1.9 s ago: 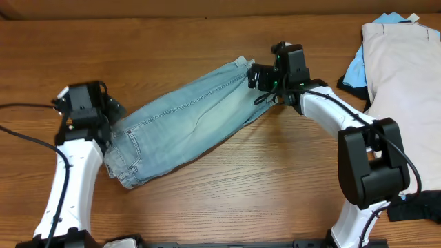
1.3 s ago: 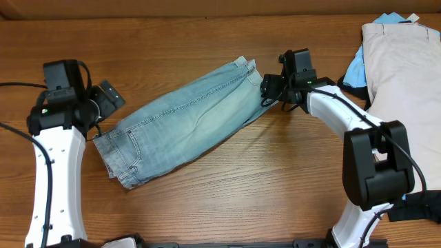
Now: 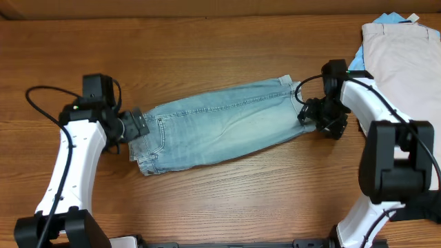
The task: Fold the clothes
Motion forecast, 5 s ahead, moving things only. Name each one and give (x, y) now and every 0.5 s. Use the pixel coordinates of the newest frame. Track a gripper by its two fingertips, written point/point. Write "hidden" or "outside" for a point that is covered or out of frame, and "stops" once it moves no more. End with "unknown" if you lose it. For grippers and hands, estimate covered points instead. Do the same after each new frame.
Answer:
light blue denim shorts: (220, 127) (220, 127) (220, 127) (220, 126) (217, 124) (201, 120) (186, 118) (217, 120) (237, 117) (219, 117) (201, 118)
robot's left gripper: (109, 144)/(142, 130) (119, 138)/(150, 131) (125, 138)/(156, 135) (127, 139)/(154, 136) (143, 135)/(146, 134) (126, 107)/(128, 107) (129, 91)/(131, 91) (188, 91)/(190, 91) (200, 88)/(203, 88) (156, 80)/(159, 80) (139, 79)/(142, 79)
robot's right gripper: (302, 121)/(326, 134) (282, 101)/(312, 106) (281, 102)/(311, 107) (281, 102)/(311, 107) (282, 102)/(310, 106) (285, 97)/(285, 97) (283, 99)/(283, 99) (290, 99)/(291, 99) (291, 101)/(291, 101) (280, 110)/(280, 110) (266, 119)/(266, 119)

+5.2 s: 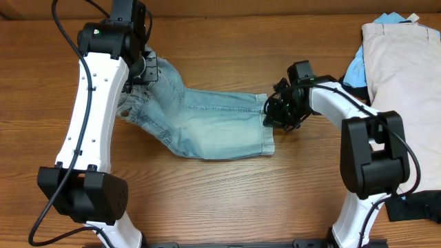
light blue denim shorts: (194, 118) (212, 118) (216, 121) (221, 124) (225, 126) (234, 128) (243, 125) (243, 125) (240, 122) (224, 105) (156, 86)
robot's left gripper: (140, 77)/(142, 77) (185, 81)/(187, 81) (234, 103)/(265, 113) (222, 71)/(258, 82) (136, 58)/(175, 57) (150, 67)/(188, 67) (185, 86)/(219, 95) (232, 121)/(252, 145) (222, 137)/(236, 163) (204, 120)/(219, 130) (135, 93)/(140, 91)
robot's right gripper: (266, 124)/(266, 124) (265, 124)/(265, 124) (270, 123)/(271, 123) (281, 98)/(289, 101) (225, 120)/(242, 118) (253, 135)/(270, 134) (259, 95)/(287, 99) (318, 72)/(346, 86) stops

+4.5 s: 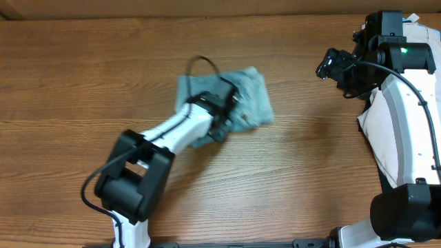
light blue denim shorts: (224, 105) (156, 86) (89, 68) (63, 63) stops
robot's left gripper: (204, 120)/(219, 130) (135, 93)/(140, 91) (87, 81)/(91, 78) (68, 68)/(92, 50) (46, 53)/(80, 38) (33, 39)/(73, 23) stops
robot's right gripper: (317, 72)/(345, 86) (317, 73)/(345, 86) (317, 73)/(345, 86) (317, 73)/(345, 86) (315, 72)/(347, 87) (348, 86)/(389, 103) (363, 115)/(408, 129) (364, 101)/(408, 113) (324, 135)/(357, 137) (318, 141)/(351, 141) (318, 141)/(350, 140)

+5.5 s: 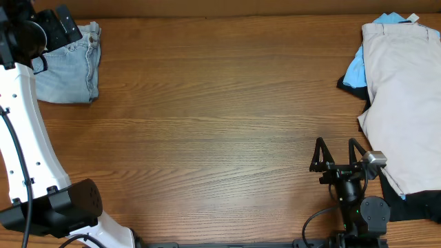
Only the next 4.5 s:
robot's left gripper: (35, 40)/(75, 24) (69, 58)/(115, 50) (91, 125)/(132, 119) (104, 147)/(141, 142) (107, 148)/(143, 144) (111, 150)/(145, 145) stops

